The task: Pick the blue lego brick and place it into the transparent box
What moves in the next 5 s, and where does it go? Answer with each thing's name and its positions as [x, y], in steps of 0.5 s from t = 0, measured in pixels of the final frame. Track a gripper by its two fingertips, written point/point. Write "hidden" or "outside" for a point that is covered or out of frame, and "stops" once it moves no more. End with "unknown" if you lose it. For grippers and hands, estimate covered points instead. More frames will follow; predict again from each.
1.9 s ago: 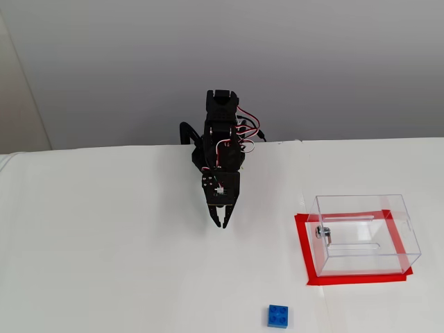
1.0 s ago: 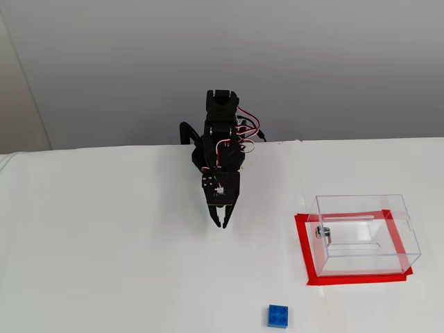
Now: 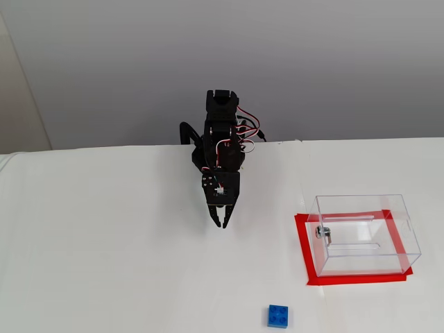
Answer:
gripper: [222, 227]/[222, 227] [222, 227]/[222, 227] [222, 227]/[222, 227] [222, 227]/[222, 227] [222, 227]/[222, 227] [222, 227]/[222, 227] [223, 227]/[222, 227] [235, 225]/[235, 225] [236, 212]/[236, 212] [242, 205]/[241, 205] [254, 204]/[254, 204]

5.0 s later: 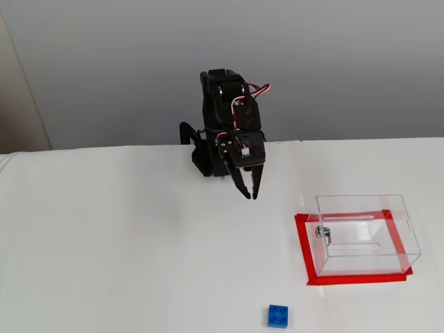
gripper: [254, 204]/[254, 204] [269, 221]/[269, 221] [277, 235]/[260, 239] [278, 248]/[257, 251] [283, 269]/[263, 272] [277, 287]/[256, 288] [279, 296]/[252, 298] [287, 303]/[262, 307] [287, 311]/[262, 313] [286, 316]/[261, 318] [285, 316]/[261, 318]

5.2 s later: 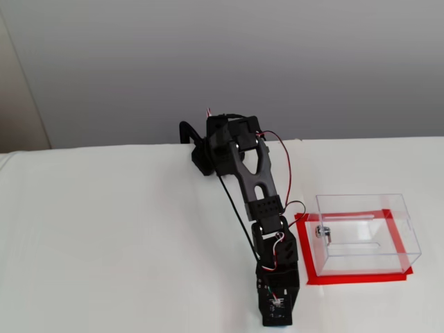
blue lego brick: [279, 316] [281, 316] [289, 311] [291, 284] [294, 247] [317, 228] [366, 219] [382, 211] [376, 223] [361, 246] [359, 247]
gripper: [285, 316]/[272, 317] [285, 316]/[273, 317] [296, 314]/[283, 315] [299, 287]/[285, 290] [299, 251]/[285, 255] [325, 234]/[311, 239] [374, 223]/[364, 231] [388, 211]/[379, 220] [387, 210]/[379, 219] [387, 211]/[369, 228] [387, 211]/[371, 226]

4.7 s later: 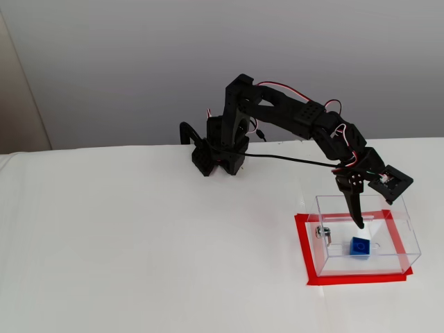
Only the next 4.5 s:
gripper: [387, 211]/[369, 228] [387, 210]/[383, 214] [383, 214]/[383, 214] [336, 220]/[336, 220] [272, 212]/[272, 212] [243, 210]/[243, 210] [229, 216]/[229, 216] [221, 225]/[221, 225] [217, 228]/[217, 228] [216, 227]/[216, 227]

